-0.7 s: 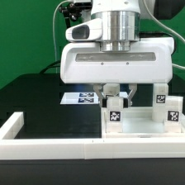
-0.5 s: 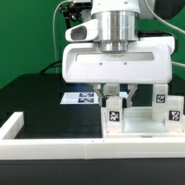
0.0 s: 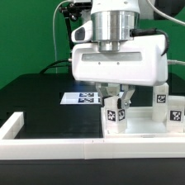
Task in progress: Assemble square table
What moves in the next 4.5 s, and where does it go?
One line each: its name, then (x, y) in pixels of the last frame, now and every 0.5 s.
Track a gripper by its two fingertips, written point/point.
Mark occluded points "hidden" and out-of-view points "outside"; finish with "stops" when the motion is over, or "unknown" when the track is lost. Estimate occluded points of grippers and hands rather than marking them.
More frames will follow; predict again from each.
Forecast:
white table leg: (115, 115) (115, 115) (115, 115) (115, 115) (115, 115) (115, 115) (113, 115) (110, 115) (107, 114) (105, 114)
white square tabletop with legs: (145, 121) (144, 121) (144, 122) (144, 122) (144, 122) (144, 122) (143, 122) (140, 122) (137, 122) (136, 121)
gripper: (109, 106)/(120, 108) (113, 105)/(117, 108) (113, 105)/(115, 108) (109, 104)/(127, 110) (102, 105)/(133, 108) (96, 106)/(131, 107) (103, 107)/(121, 107) (104, 107)/(119, 108) (100, 105)/(112, 108) (96, 103)/(116, 109)

